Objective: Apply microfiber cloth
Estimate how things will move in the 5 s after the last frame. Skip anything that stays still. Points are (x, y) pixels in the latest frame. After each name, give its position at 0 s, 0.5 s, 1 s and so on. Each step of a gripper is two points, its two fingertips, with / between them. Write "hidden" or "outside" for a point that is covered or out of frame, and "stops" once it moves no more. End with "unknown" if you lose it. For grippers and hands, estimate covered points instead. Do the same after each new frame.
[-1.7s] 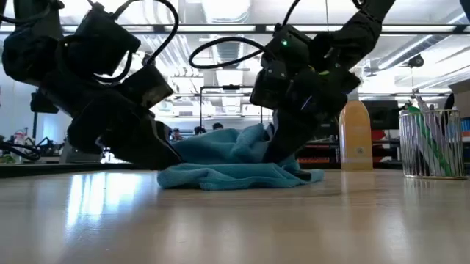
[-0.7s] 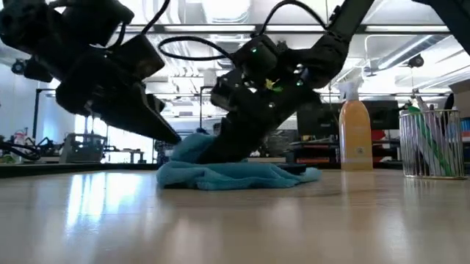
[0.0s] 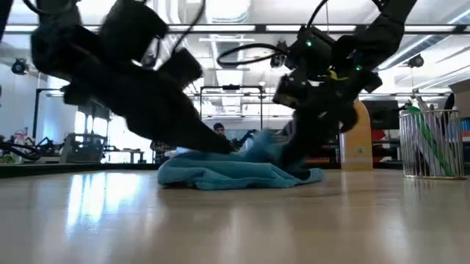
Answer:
black smartphone: (258, 172) (252, 174) (250, 174) (248, 174) (248, 175) hidden hidden (242, 170) stops
left gripper: (229, 154)/(236, 149) (215, 167)/(222, 162) (206, 169)/(214, 163) (198, 169)/(206, 162) (206, 168)/(214, 162) (196, 166)/(206, 159) (170, 172)/(181, 164) (151, 177)/(161, 169) (154, 176)/(163, 169) (157, 178)/(166, 170) (158, 178)/(168, 170)
right gripper: (278, 166)/(283, 168) (284, 155)/(289, 158) (264, 160)/(269, 163) (239, 167)/(244, 171) (241, 166)/(246, 170) (275, 177)/(281, 181) (248, 168)/(254, 172) (210, 159)/(215, 164) (194, 157)/(199, 161) (249, 150)/(255, 154) (284, 154)/(291, 157)

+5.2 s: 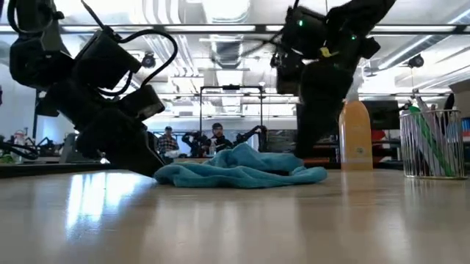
black smartphone: (245, 171) (246, 171) (248, 171) (248, 170) (247, 158) (252, 107) (253, 92) (249, 99) (245, 111) (240, 142) (239, 160)
left gripper: (159, 178)/(169, 170) (159, 179)/(170, 171) (160, 180)/(171, 172) (161, 180)/(172, 172) (161, 180)/(173, 170) (168, 165)/(182, 151) (199, 104)/(203, 93) (215, 106)/(212, 97) (227, 113)/(216, 113) (225, 130)/(210, 144) (215, 147)/(205, 160)
right gripper: (295, 155)/(303, 158) (261, 167)/(269, 169) (246, 163)/(258, 169) (240, 164)/(250, 172) (242, 152)/(251, 161) (262, 98)/(271, 106) (268, 78)/(275, 85) (269, 81)/(277, 86) (265, 84)/(271, 87) (261, 102)/(265, 103) (292, 147)/(303, 149)

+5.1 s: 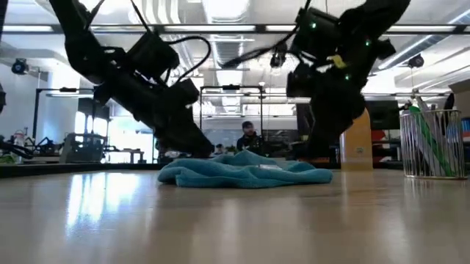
blue microfiber cloth: (243, 172) (240, 172) (234, 169) (236, 170) (238, 170) (239, 170) (242, 161) (234, 171) (234, 169) (235, 168) (243, 167)
left gripper: (214, 150)/(204, 163) (206, 159)/(197, 169) (206, 159)/(197, 169) (206, 159)/(197, 169) (206, 159)/(197, 169) (206, 159)/(197, 169) (206, 161)/(197, 169) (211, 166)/(198, 169) (209, 164)/(198, 169) (206, 162)/(197, 169) (203, 160)/(194, 168)
right gripper: (299, 156)/(312, 158) (294, 169)/(303, 171) (253, 155)/(259, 158) (252, 161)/(260, 166) (251, 167)/(260, 174) (248, 172)/(259, 181) (250, 144)/(256, 147) (234, 164)/(243, 171) (236, 169)/(246, 176) (239, 175)/(249, 182) (253, 165)/(263, 171)

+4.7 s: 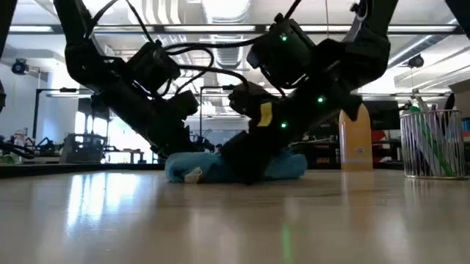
blue microfiber cloth: (236, 167) (248, 167) (261, 168) (266, 169) (266, 169) stops
left gripper: (206, 161)/(197, 169) (201, 160)/(192, 168) (203, 151)/(196, 159) (202, 146)/(197, 152) (198, 153)/(190, 158) (195, 164)/(183, 169) (191, 166)/(182, 172) (192, 166)/(184, 172) (195, 165)/(186, 171) (198, 164)/(186, 171) (203, 162)/(191, 170)
right gripper: (239, 177)/(250, 184) (262, 157)/(272, 163) (277, 147)/(285, 150) (268, 151)/(279, 152) (257, 160)/(272, 162) (253, 162)/(266, 165) (251, 162)/(262, 166) (273, 159)/(281, 162) (278, 159)/(286, 162) (270, 162)/(278, 166) (266, 164)/(275, 168)

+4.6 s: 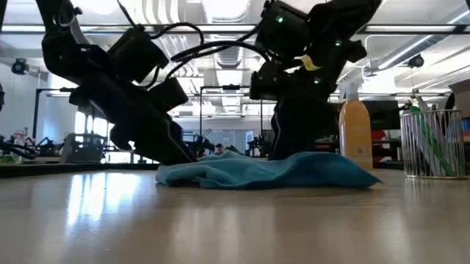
left gripper: (198, 164)/(187, 171) (205, 162)/(192, 170) (211, 161)/(197, 170) (217, 159)/(202, 169) (216, 160)/(202, 169) (214, 160)/(201, 169) (223, 155)/(217, 161) (231, 152)/(225, 162) (227, 159)/(212, 170) (224, 164)/(202, 176) (225, 153)/(209, 163)
right gripper: (268, 163)/(277, 166) (265, 165)/(274, 168) (262, 166)/(272, 170) (259, 168)/(269, 172) (259, 168)/(269, 172) (258, 168)/(269, 172) (259, 168)/(269, 172) (261, 168)/(270, 172) (263, 168)/(272, 172) stops

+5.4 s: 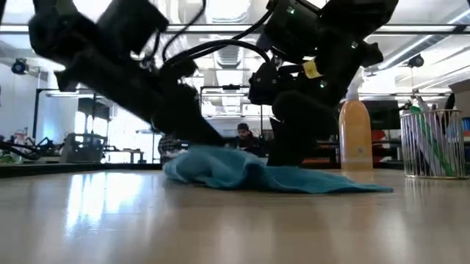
blue microfiber cloth: (263, 173) (265, 174) (267, 176) (268, 176) (268, 176) (267, 176) (264, 177) (260, 174) (253, 167) stops
black smartphone: hidden hidden (115, 166) (96, 168) (72, 173) (60, 177) (60, 177) (60, 177) (60, 177) (60, 177) (51, 177)
left gripper: (226, 142)/(217, 150) (177, 149)/(166, 157) (127, 157)/(116, 163) (85, 165)/(77, 174) (58, 168)/(53, 180) (71, 162)/(63, 175) (136, 145)/(123, 159) (166, 173)/(158, 178) (195, 152)/(190, 156) (173, 148)/(169, 153) (133, 166)/(129, 171)
right gripper: (267, 167)/(277, 171) (273, 168)/(283, 171) (279, 169)/(290, 172) (282, 169)/(292, 172) (280, 169)/(291, 172) (269, 168)/(280, 172) (246, 165)/(258, 172) (244, 163)/(254, 169) (237, 151)/(244, 155) (252, 156)/(264, 159) (258, 160)/(268, 162)

